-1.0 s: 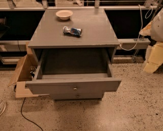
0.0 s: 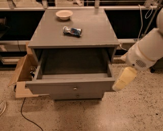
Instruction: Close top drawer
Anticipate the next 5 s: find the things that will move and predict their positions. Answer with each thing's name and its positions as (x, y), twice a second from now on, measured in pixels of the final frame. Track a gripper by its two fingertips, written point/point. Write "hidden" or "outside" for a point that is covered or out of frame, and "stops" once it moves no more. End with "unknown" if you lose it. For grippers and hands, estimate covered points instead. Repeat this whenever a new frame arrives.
grey top drawer: (74, 70) (74, 70) (74, 70) (74, 70) (74, 70) (74, 69) (74, 68) (74, 67) (74, 66) (74, 65) (74, 64)
robot gripper with yellow fingers: (121, 58)/(115, 89) (108, 66)/(100, 94) (106, 71)/(100, 98) (102, 81)/(99, 102) (97, 93)/(97, 101) (98, 88)/(96, 92) (98, 86)/(97, 89) (97, 84)/(96, 87) (97, 82)/(96, 85) (98, 80)/(96, 83) (97, 76)/(96, 79)

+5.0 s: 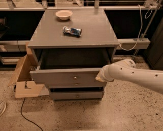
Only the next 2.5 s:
grey top drawer: (74, 64) (74, 61) (74, 60) (74, 59) (74, 58) (74, 58)
robot gripper with yellow fingers: (97, 76)/(96, 79) (96, 70)/(95, 72) (96, 69)/(95, 71) (95, 67)/(94, 69) (95, 65)/(94, 68) (94, 64)/(93, 66)

